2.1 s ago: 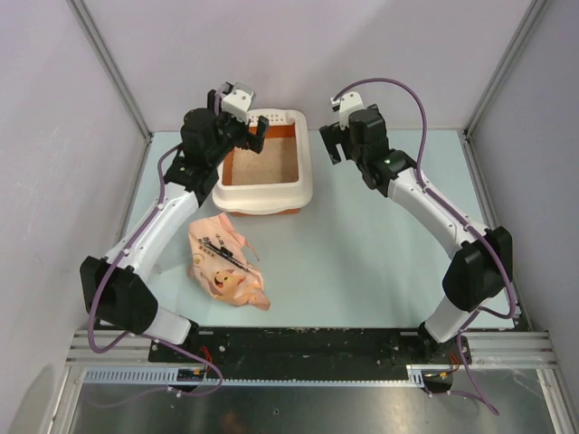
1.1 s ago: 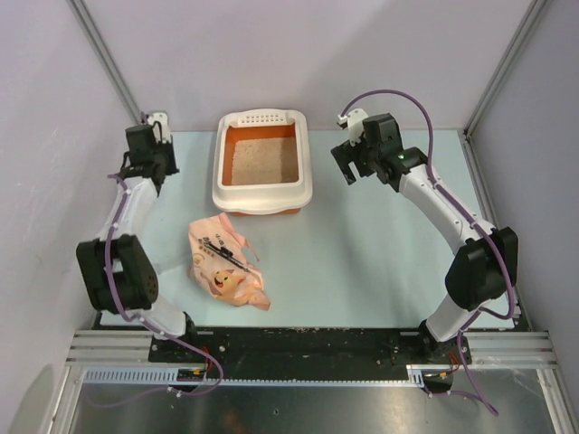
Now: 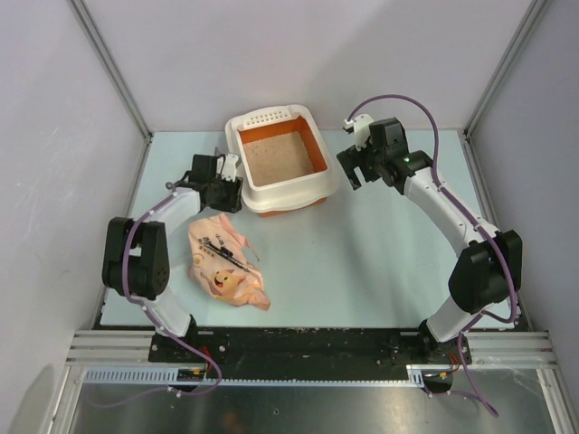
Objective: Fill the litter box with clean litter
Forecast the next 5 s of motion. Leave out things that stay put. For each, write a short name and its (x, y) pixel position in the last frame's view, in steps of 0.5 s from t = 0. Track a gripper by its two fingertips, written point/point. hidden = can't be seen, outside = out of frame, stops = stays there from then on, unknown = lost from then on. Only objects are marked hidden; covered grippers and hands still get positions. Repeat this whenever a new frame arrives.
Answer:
white and orange litter box: (281, 160) (281, 160) (281, 160) (282, 160) (283, 159) (298, 159) (340, 166) (365, 170) stops
pink cat litter bag: (225, 263) (225, 263) (225, 263) (226, 264) (227, 266) (228, 267) (231, 267) (247, 257) (273, 219) (280, 204) (280, 204)
black bag clip: (223, 253) (223, 253) (223, 253) (224, 254) (225, 256) (228, 257) (234, 253) (246, 231) (273, 191) (280, 176) (280, 176)
robot's left gripper: (228, 204)/(240, 207) (194, 199)/(213, 221) (193, 225)/(197, 256) (221, 239)/(216, 266) (219, 255)/(217, 270) (222, 257)/(221, 267) (226, 257)/(226, 262) (244, 235)/(244, 238) (276, 190)/(276, 193) (273, 175)/(277, 194) (236, 174)/(245, 190)
robot's right gripper: (352, 177)/(377, 161) (345, 184)/(369, 168) (337, 188)/(360, 171) (315, 155)/(341, 142) (308, 153)/(327, 145) (334, 159)/(346, 156) (378, 176)/(392, 174) (391, 172)/(412, 163) (360, 150)/(382, 137) (338, 174)/(354, 156) (288, 172)/(293, 151)

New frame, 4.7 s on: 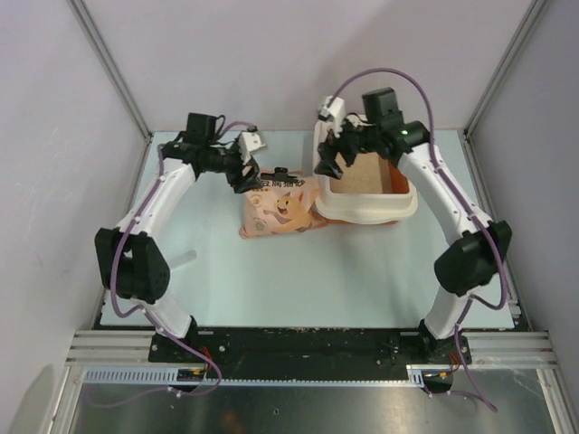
black bag clip: (280, 176) (279, 176) (278, 174) (309, 207) (362, 265) (375, 279) (377, 284) stops
robot's left gripper: (257, 165)/(263, 185) (234, 185)/(244, 200) (233, 189)/(244, 203) (236, 188)/(246, 203) (237, 180)/(253, 200) (235, 176)/(253, 194) (215, 160)/(238, 162) (232, 178)/(245, 165) (266, 171)/(269, 166) (263, 164)/(263, 164) (253, 162)/(253, 162)
robot's right gripper: (316, 171)/(327, 147) (284, 185)/(287, 164) (282, 175)/(282, 173) (313, 177)/(313, 177) (369, 265)/(369, 265) (380, 281)/(381, 276) (380, 253)/(388, 228) (349, 205)/(368, 186) (327, 181)/(347, 161) (291, 169)/(304, 151) (284, 167)/(285, 166)

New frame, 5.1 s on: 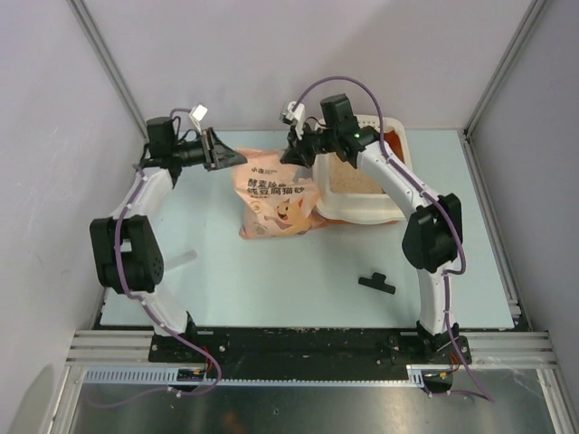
pink cat litter bag: (278, 194) (278, 195) (277, 197) (275, 202) (266, 207) (261, 210) (261, 212) (261, 211) (262, 210) (264, 205) (268, 201)
robot's left gripper: (244, 161)/(247, 160) (233, 144)/(248, 168) (253, 158)/(258, 175) (253, 174)/(253, 174) (235, 184)/(235, 184) (236, 186)/(236, 186) (237, 190)/(237, 190) (237, 190)/(237, 190) (239, 189)/(239, 189) (244, 173)/(244, 173) (248, 171)/(248, 171)
robot's right gripper: (280, 162)/(280, 162) (267, 157)/(267, 157) (265, 160)/(265, 160) (284, 144)/(297, 126) (278, 162)/(294, 150) (280, 184)/(296, 172) (275, 198)/(293, 182) (302, 186)/(324, 166) (298, 188)/(315, 173) (303, 180)/(303, 180) (309, 177)/(309, 177)

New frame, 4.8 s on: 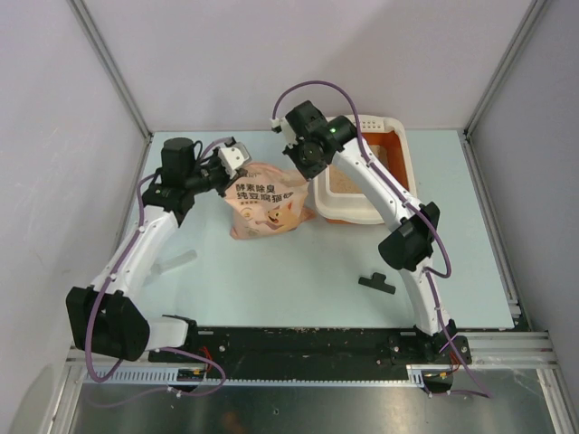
clear plastic scoop: (160, 269) (160, 269) (160, 269) (160, 269) (160, 269) (160, 269) (160, 269) (160, 269) (161, 269) (169, 256) (182, 182)
robot's left gripper: (248, 171)/(248, 171) (250, 172)/(250, 172) (250, 171)/(250, 171) (215, 140)/(242, 168) (170, 220)/(193, 242) (185, 244)/(194, 258) (161, 230)/(177, 254) (131, 245)/(145, 270) (140, 258)/(149, 280) (153, 270)/(159, 285) (166, 179)/(179, 191)
robot's right gripper: (308, 177)/(308, 177) (292, 180)/(306, 166) (309, 175)/(324, 163) (294, 153)/(313, 142) (318, 126)/(335, 119) (317, 127)/(333, 117) (315, 134)/(331, 121) (309, 138)/(324, 125) (307, 139)/(321, 126) (306, 140)/(321, 126) (331, 123)/(350, 113)

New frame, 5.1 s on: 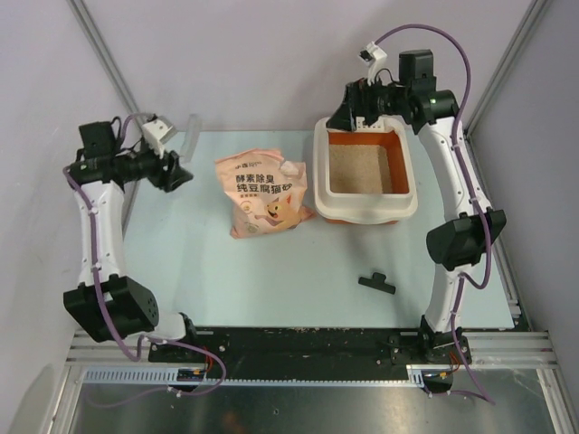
clear plastic scoop: (185, 150) (258, 161) (270, 164) (290, 143) (312, 126) (314, 126) (314, 126) (322, 133) (320, 144) (318, 150) (318, 153)
robot's left gripper: (180, 163)/(193, 175) (255, 170)/(259, 185) (270, 174)/(272, 190) (269, 156)/(280, 178) (282, 136)/(297, 159) (296, 115)/(308, 134) (305, 113)/(305, 113) (309, 128)/(309, 128) (319, 140)/(319, 140) (324, 142)/(324, 142) (324, 143)/(324, 143)
robot's right gripper: (326, 125)/(343, 114) (282, 150)/(288, 130) (276, 151)/(279, 136) (290, 131)/(293, 128) (334, 101)/(340, 103) (337, 105)/(342, 108) (330, 98)/(348, 107) (377, 95)/(391, 89) (360, 114)/(378, 107) (339, 124)/(349, 119) (335, 137)/(343, 133)

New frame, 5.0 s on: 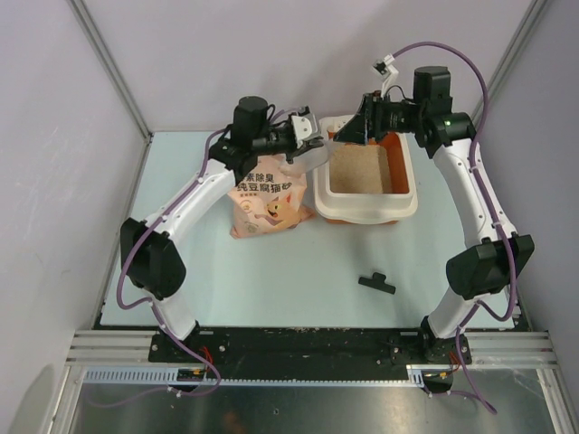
pink cat litter bag: (264, 193) (264, 193) (264, 193) (264, 193) (264, 193) (265, 195) (267, 200) (268, 205) (264, 209) (261, 214) (259, 213)
clear plastic scoop: (318, 154) (318, 155) (318, 154) (322, 143) (322, 133) (308, 153) (305, 165) (299, 178) (293, 178) (289, 187) hidden
robot's left gripper: (324, 143)/(324, 143) (324, 143)/(324, 143) (324, 144)/(324, 144) (319, 128)/(327, 153) (237, 120)/(256, 147) (248, 155)/(259, 173) (261, 178)/(261, 178) (255, 184)/(255, 184) (247, 185)/(247, 185) (255, 191)/(255, 191) (245, 179)/(245, 179)
robot's right gripper: (335, 137)/(342, 134) (333, 144)/(340, 141) (333, 141)/(339, 139) (337, 140)/(340, 139) (329, 121)/(333, 118) (320, 140)/(323, 137) (310, 156)/(313, 152) (299, 169)/(303, 165) (293, 166)/(298, 164) (284, 183)/(290, 181) (277, 191)/(281, 190)

